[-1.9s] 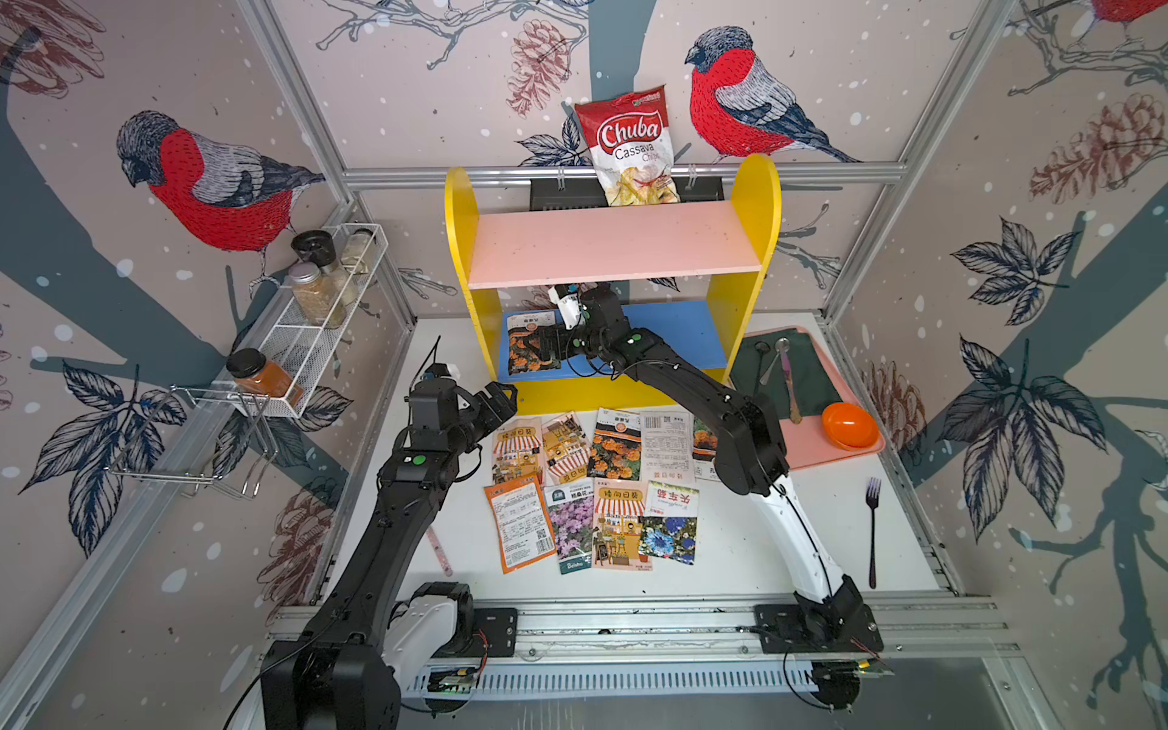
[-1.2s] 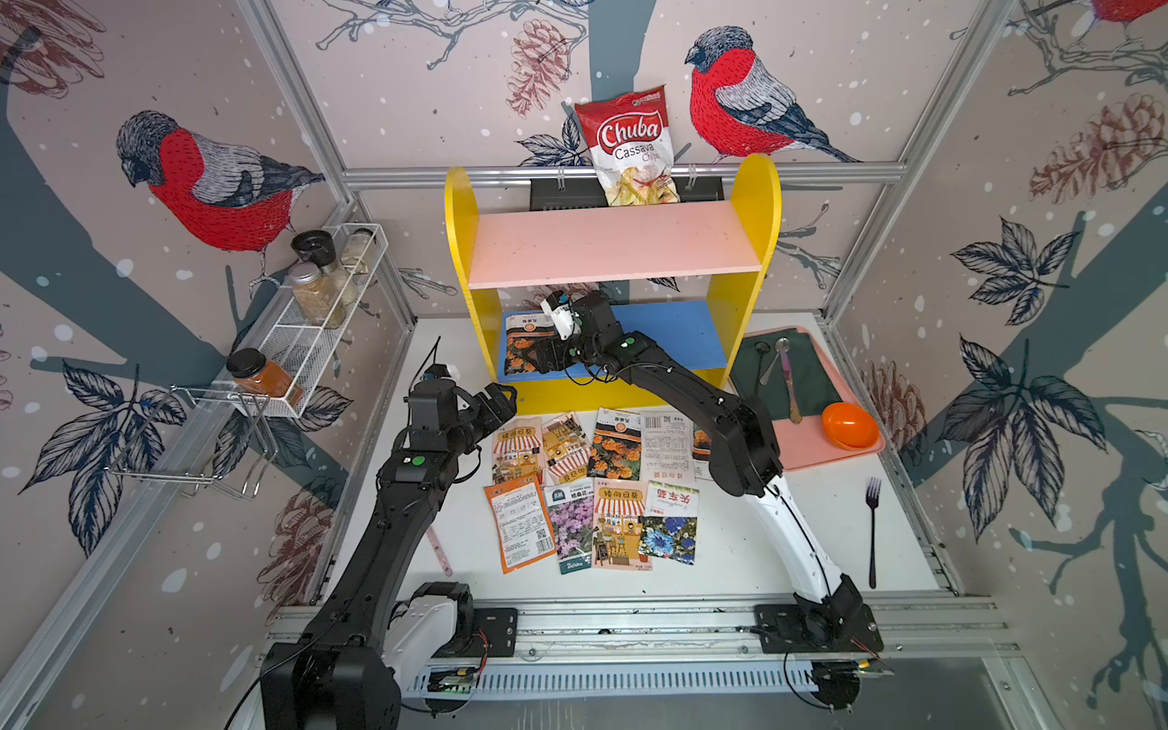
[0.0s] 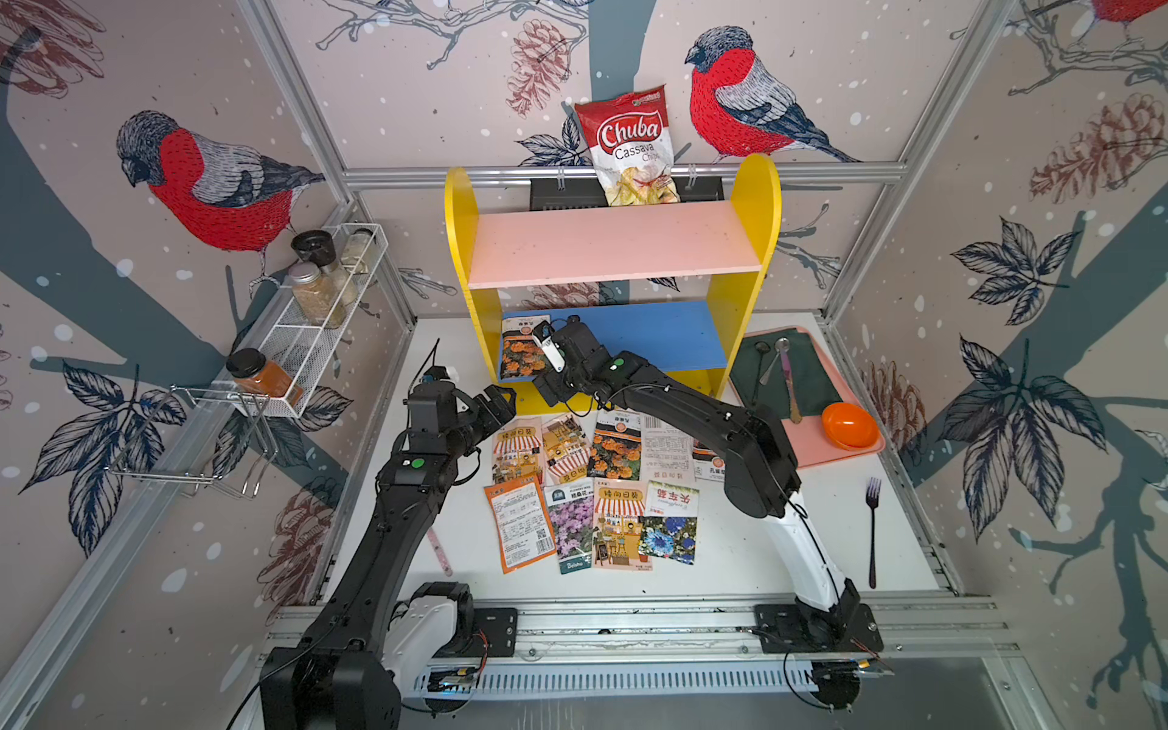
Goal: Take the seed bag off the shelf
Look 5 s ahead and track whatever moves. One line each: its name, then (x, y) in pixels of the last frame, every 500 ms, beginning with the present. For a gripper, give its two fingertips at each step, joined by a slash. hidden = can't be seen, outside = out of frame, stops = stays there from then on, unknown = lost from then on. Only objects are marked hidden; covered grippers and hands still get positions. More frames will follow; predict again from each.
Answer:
robot's right gripper: (537, 384)/(569, 358) (537, 369)/(570, 346) (523, 357)/(557, 337) (525, 343)/(560, 324) (533, 340)/(568, 321) (532, 348)/(565, 326) (537, 358)/(569, 333) (539, 355)/(570, 329) (555, 353)/(586, 334) (565, 386)/(588, 386) (555, 382)/(567, 391)

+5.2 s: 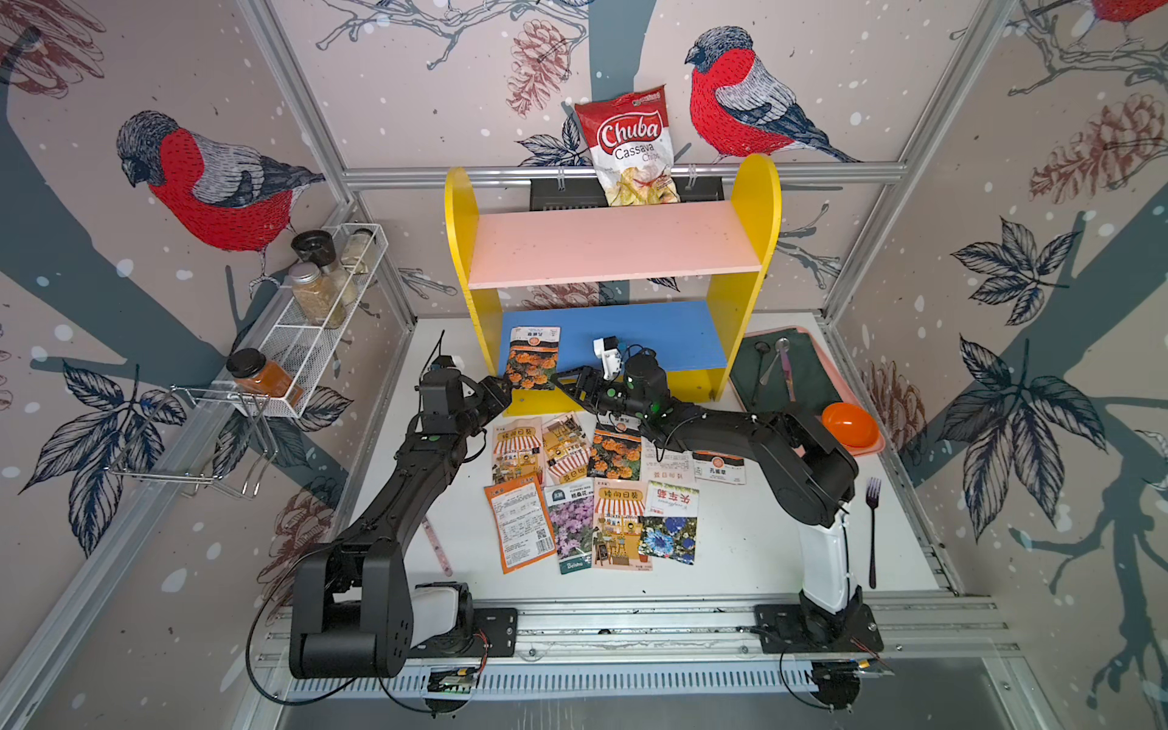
orange marigold seed bag: (533, 358) (533, 358) (534, 356) (535, 353) (535, 353) (539, 356) (555, 364) (576, 374) (614, 390) (662, 420) (697, 462)
robot's left gripper: (495, 395)/(510, 382) (499, 395)/(512, 384) (502, 391)/(511, 383) (507, 386)/(509, 384) (508, 385)/(509, 384) (511, 388)/(511, 387) (534, 399)/(534, 398) (544, 403)/(545, 403) (551, 404)/(577, 391) (575, 422)/(604, 429) (576, 427)/(605, 440)
robot's right gripper: (551, 378)/(562, 388) (546, 379)/(555, 389) (541, 376)/(547, 383) (542, 376)/(546, 380) (545, 377)/(545, 378) (548, 382)/(549, 383) (566, 394)/(566, 395) (586, 403)/(586, 403) (624, 417)/(625, 418) (677, 450)/(678, 450) (708, 496)/(709, 496)

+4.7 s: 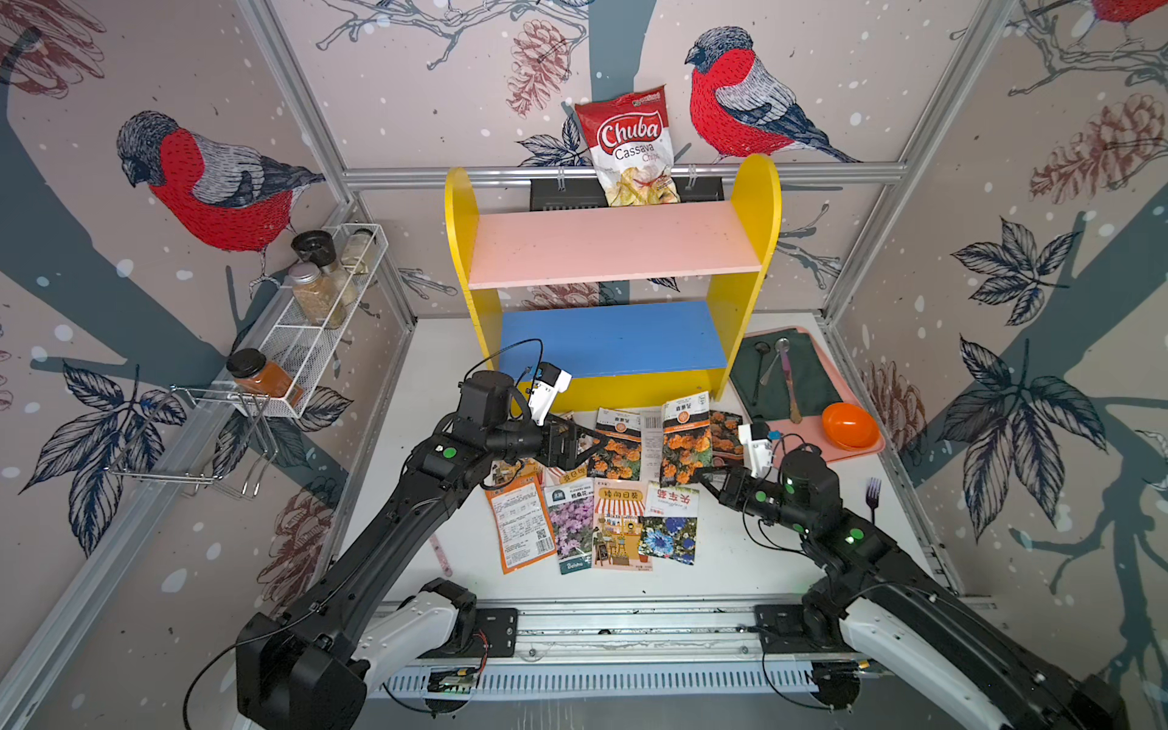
orange marigold seed bag: (686, 440) (706, 482) (714, 506) stops
robot's left gripper: (577, 428)/(606, 440) (575, 429)/(604, 443) (574, 430)/(602, 444) (573, 432)/(602, 445) (572, 431)/(600, 446) (562, 424)/(595, 433) (534, 398)/(575, 396) (487, 399)/(533, 390) (424, 420)/(469, 401) (430, 418)/(474, 410) (436, 411)/(480, 407)
robot's right gripper: (695, 471)/(696, 472) (716, 516)/(717, 517) (726, 538)/(728, 539) (727, 538)/(739, 547) (726, 525)/(763, 552) (725, 501)/(765, 528) (743, 419)/(783, 442) (791, 385)/(829, 406) (798, 380)/(840, 395) (792, 383)/(838, 393) (767, 389)/(814, 391)

